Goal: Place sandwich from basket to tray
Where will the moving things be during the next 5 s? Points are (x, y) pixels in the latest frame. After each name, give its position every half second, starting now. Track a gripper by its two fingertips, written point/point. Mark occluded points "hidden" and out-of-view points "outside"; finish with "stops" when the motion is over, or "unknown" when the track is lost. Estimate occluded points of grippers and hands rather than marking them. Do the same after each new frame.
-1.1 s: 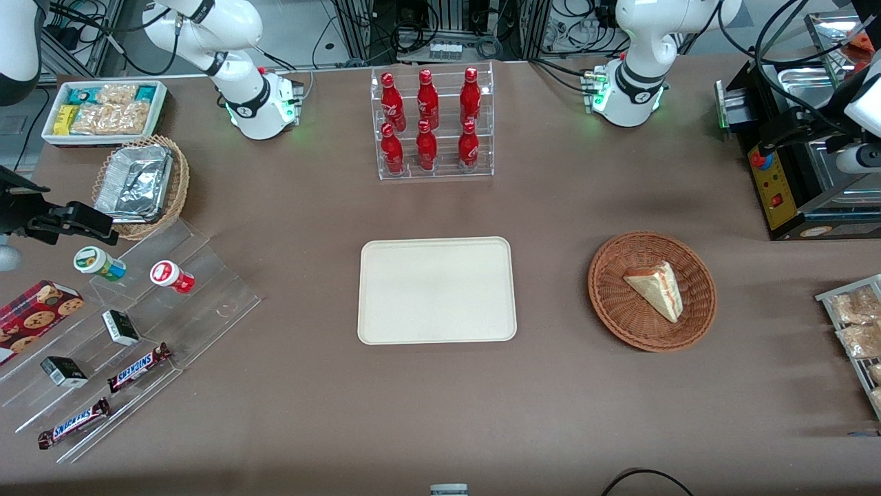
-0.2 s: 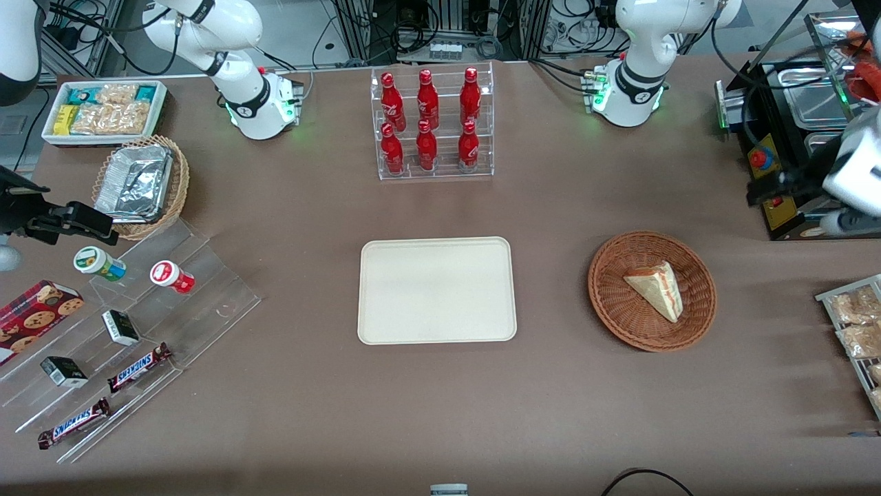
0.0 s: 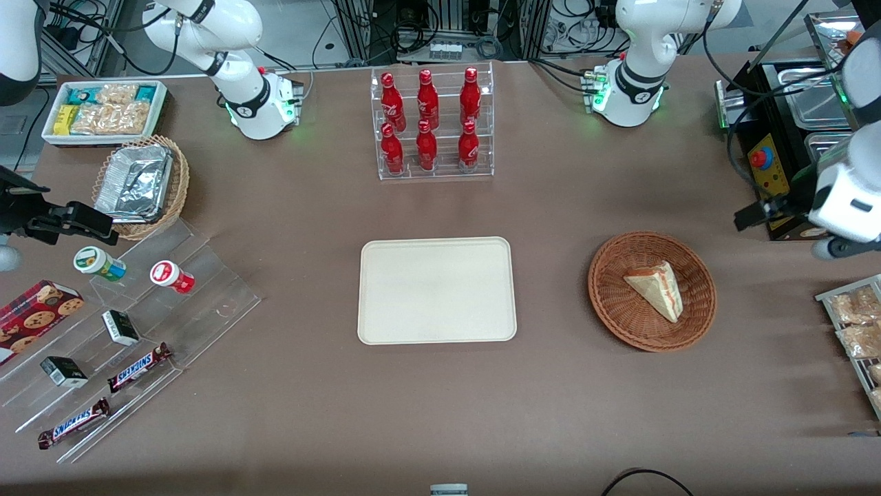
triangular sandwich: (658, 289) (658, 289) (658, 289) (658, 289) (659, 290) (660, 292) (645, 292) (580, 284) (515, 276) (451, 276) (433, 278)
gripper: (739, 225)/(790, 210) (704, 261)/(738, 235) (680, 278)/(703, 250) (653, 282)/(677, 256) (649, 282)/(675, 258) (653, 286)/(667, 270) (660, 283)/(667, 276) (628, 248)/(635, 244) (510, 249)/(517, 247) (449, 254)/(455, 254) (431, 260)/(437, 260)

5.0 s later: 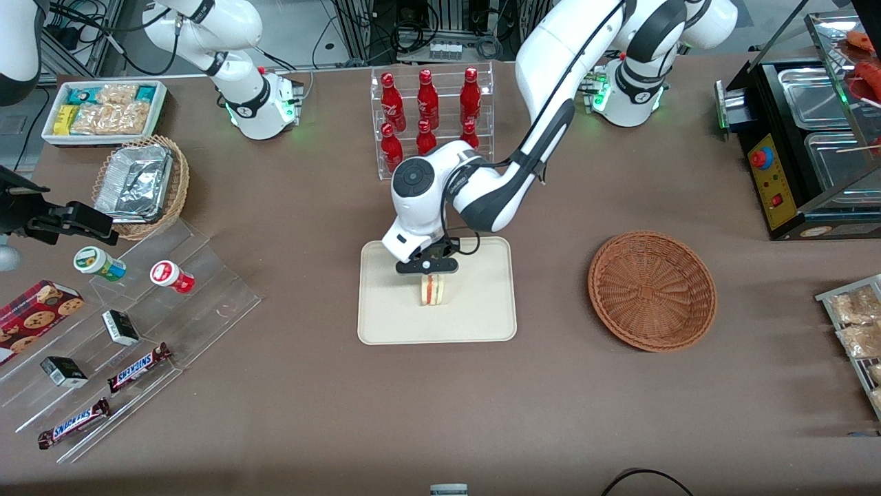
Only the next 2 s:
gripper: (431, 261)/(437, 261) (428, 270)/(441, 268) (415, 265)/(454, 257) (515, 242)/(562, 224) (655, 209)/(710, 195)

